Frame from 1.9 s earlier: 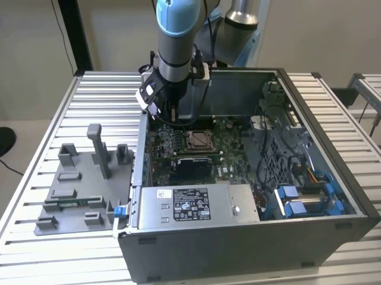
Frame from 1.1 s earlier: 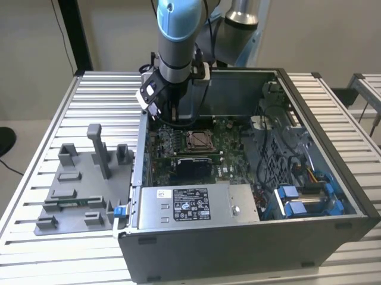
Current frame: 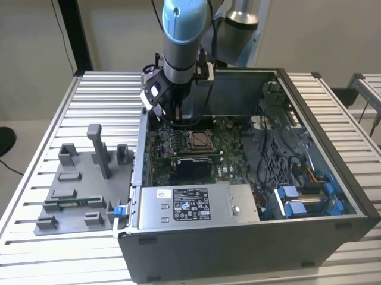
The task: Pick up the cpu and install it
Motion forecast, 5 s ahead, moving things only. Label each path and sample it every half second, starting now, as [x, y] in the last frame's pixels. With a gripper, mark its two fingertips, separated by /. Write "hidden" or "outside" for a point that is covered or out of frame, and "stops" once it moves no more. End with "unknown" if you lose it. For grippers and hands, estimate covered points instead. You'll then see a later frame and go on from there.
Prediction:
metal CPU socket lever: [183, 125] [184, 124] [186, 123] [187, 123] [189, 123] stops
gripper: [157, 100]/[157, 100] [159, 99]/[159, 99] [162, 99]/[162, 99] [165, 99]/[165, 99] [168, 98]/[168, 98] [170, 98]/[170, 98] [171, 98]/[171, 98] stops

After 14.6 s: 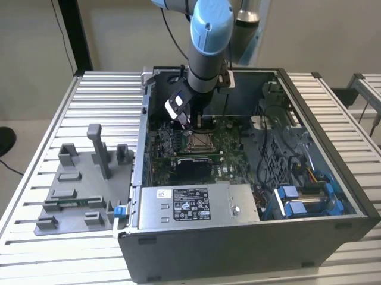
metal CPU socket lever: [194, 124] [195, 125] [196, 125] [196, 126] [197, 127] [198, 127] [198, 127] stops
gripper: [179, 107]/[179, 107] [180, 107]/[180, 107] [182, 107]/[182, 107] [184, 107]/[184, 107] [185, 107]/[185, 107] [186, 107]/[186, 107] [187, 107]/[187, 107] [188, 108]/[188, 108] stops

